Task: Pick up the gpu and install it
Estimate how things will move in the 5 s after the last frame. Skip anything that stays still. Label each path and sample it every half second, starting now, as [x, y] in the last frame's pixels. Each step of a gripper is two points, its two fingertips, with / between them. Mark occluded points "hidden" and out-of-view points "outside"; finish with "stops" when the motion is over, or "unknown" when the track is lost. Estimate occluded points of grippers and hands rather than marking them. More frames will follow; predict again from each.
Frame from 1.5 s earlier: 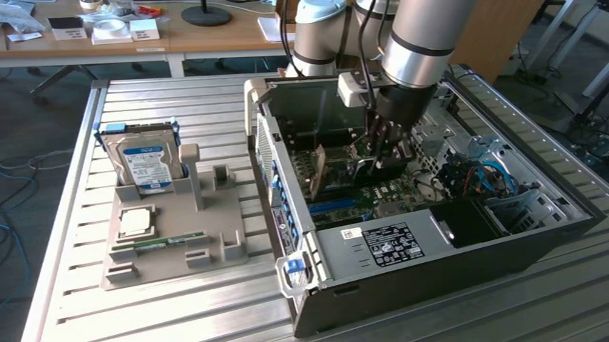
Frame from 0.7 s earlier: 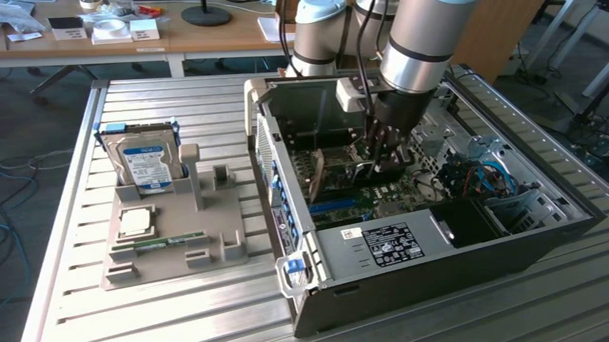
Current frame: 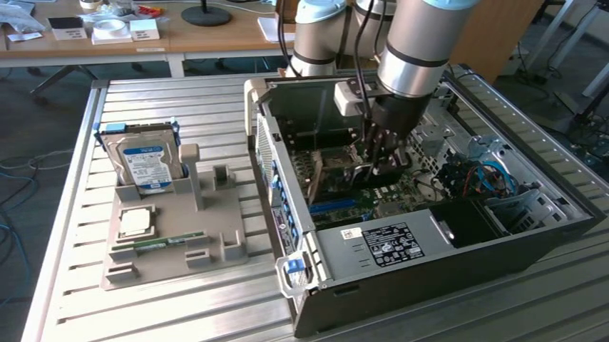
gripper: [368, 171]/[372, 179] [367, 173]/[371, 181] [365, 174]/[369, 182] [363, 174]/[367, 182] [361, 175]/[365, 183] [360, 177]/[364, 185] stops

